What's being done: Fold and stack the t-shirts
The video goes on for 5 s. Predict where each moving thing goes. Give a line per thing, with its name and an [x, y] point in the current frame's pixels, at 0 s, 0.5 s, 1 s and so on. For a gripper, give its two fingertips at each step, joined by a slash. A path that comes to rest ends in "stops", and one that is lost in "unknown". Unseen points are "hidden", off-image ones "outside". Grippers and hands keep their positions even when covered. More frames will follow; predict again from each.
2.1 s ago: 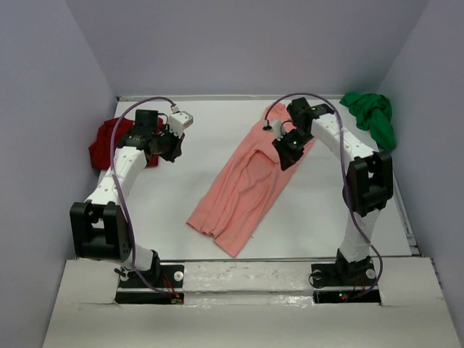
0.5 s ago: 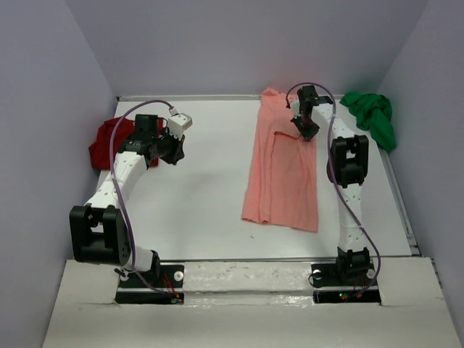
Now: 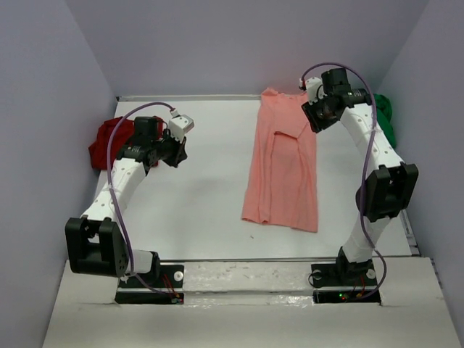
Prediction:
left gripper: [175, 168]/[178, 167] [174, 178]/[176, 178] [173, 179]/[175, 179] [172, 180]/[175, 180] [172, 181]/[174, 181] [172, 182]/[174, 181] [171, 183]/[173, 182] [171, 183]/[173, 182] [171, 182]/[173, 181] [173, 179]/[175, 179] [177, 175]/[179, 174]
right gripper: [312, 130]/[317, 133] [304, 181]/[306, 182] [304, 192]/[307, 192] [302, 186]/[307, 184] [301, 182]/[308, 179] [302, 183]/[307, 181] [304, 183]/[306, 183] [301, 181]/[303, 181] [295, 185]/[300, 182] [299, 181]/[304, 178] [309, 171]/[312, 170]

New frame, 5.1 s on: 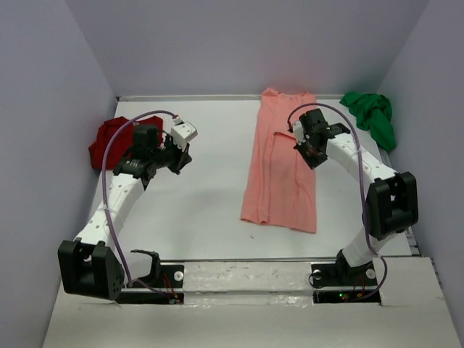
pink t-shirt: [282, 162] [282, 162] [282, 162] [282, 162] [282, 162] [281, 163] [270, 164] [254, 163] stops
left gripper: [178, 174]/[180, 173] [213, 141]/[215, 139] [246, 130]/[249, 129] [258, 136]/[260, 135] [259, 139]/[262, 138] [258, 141]/[262, 139] [249, 140]/[252, 138] [233, 140]/[235, 138] [224, 140]/[227, 138] [216, 132]/[219, 131] [155, 134]/[160, 130]
right gripper: [311, 169]/[313, 169] [319, 183]/[322, 183] [325, 191]/[328, 190] [326, 193]/[329, 192] [327, 194]/[330, 194] [326, 193]/[329, 193] [323, 191]/[326, 191] [318, 189]/[322, 189] [311, 189]/[314, 189] [300, 187]/[303, 188] [282, 192]/[285, 192]

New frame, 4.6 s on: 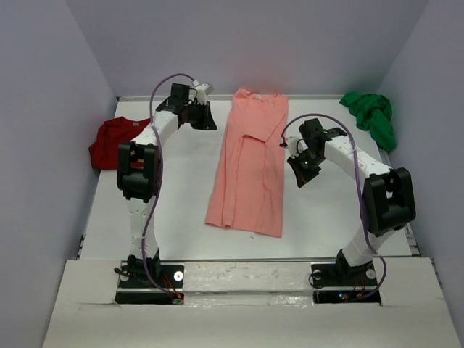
pink t-shirt: [251, 164] [251, 164] [251, 165] [256, 166] [264, 167] stops
left gripper: [215, 130]/[218, 129] [140, 135]/[145, 130] [141, 151]/[147, 144] [143, 163]/[150, 149] [150, 177]/[161, 156] [174, 184]/[179, 162] [206, 184]/[198, 169] [220, 178]/[222, 175] [232, 158]/[235, 156] [245, 149]/[247, 148] [248, 158]/[250, 156]
right gripper: [298, 187]/[300, 188] [278, 193]/[281, 193] [276, 204]/[279, 204] [284, 208]/[287, 208] [292, 200]/[297, 201] [301, 195]/[309, 193] [312, 201]/[320, 196] [304, 200]/[311, 198] [304, 197]/[307, 198] [302, 206]/[304, 207] [297, 212]/[300, 213]

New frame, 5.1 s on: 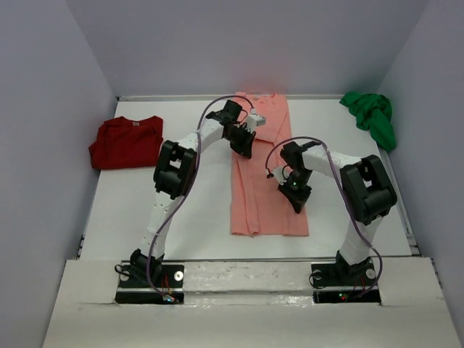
pink t-shirt: [265, 167] [263, 164] [261, 160] stops
left gripper: [249, 159]/[251, 157] [242, 148]/[244, 146] [235, 137]/[237, 136] [233, 131]/[235, 130] [225, 167]/[227, 165] [221, 195]/[224, 192] [226, 211]/[228, 207] [230, 224]/[232, 220] [235, 227]/[235, 223] [237, 224]/[238, 220] [236, 222]/[237, 219]
right gripper: [297, 213]/[299, 213] [293, 205]/[295, 205] [289, 197]/[291, 197] [286, 191]/[289, 191] [295, 200]/[304, 195] [300, 205]/[312, 196] stops

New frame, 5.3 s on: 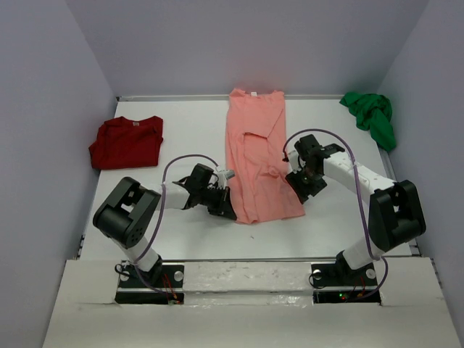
pink t-shirt: [260, 159] [259, 159] [258, 159] [258, 159] [260, 159] [260, 153] [259, 144] [259, 139] [259, 137] stops
left gripper: [235, 220]/[236, 218] [233, 218]/[235, 216] [232, 216]/[233, 214] [232, 216]/[234, 214] [234, 214]/[235, 212] [234, 202]/[235, 200] [229, 180]/[231, 178] [226, 165]/[227, 163] [227, 155]/[229, 153] [228, 145]/[229, 143] [228, 140]/[229, 137]
right gripper: [302, 204]/[314, 196] [298, 214]/[309, 207] [296, 222]/[304, 217] [299, 220]/[301, 220] [303, 215]/[305, 215] [305, 204]/[308, 204] [303, 182]/[305, 182] [299, 161]/[301, 161] [296, 146]/[298, 146] [294, 138]/[297, 138] [293, 139]/[298, 137]

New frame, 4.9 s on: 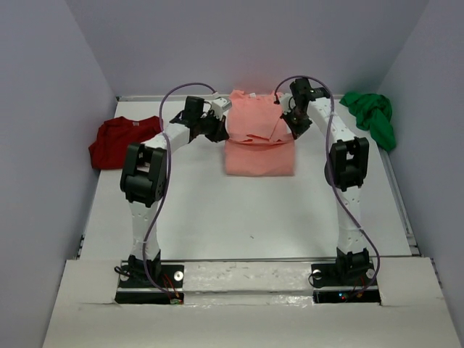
left gripper: [228, 140]/[229, 138] [229, 138]/[231, 136] [225, 116]/[228, 99] [209, 137]/[213, 124] [190, 172]/[200, 161] [183, 172]/[194, 158] [183, 173]/[194, 158] [190, 173]/[202, 158] [214, 178]/[216, 174] [222, 181]/[230, 172] [238, 194]/[231, 176]
right gripper: [294, 139]/[297, 139] [289, 139]/[302, 130] [298, 124]/[308, 118] [297, 123]/[300, 123] [268, 145]/[270, 145] [258, 143]/[261, 143] [262, 133]/[265, 133] [278, 133]/[285, 128] [292, 167]/[302, 161] [299, 177]/[309, 170] [305, 191]/[314, 183]

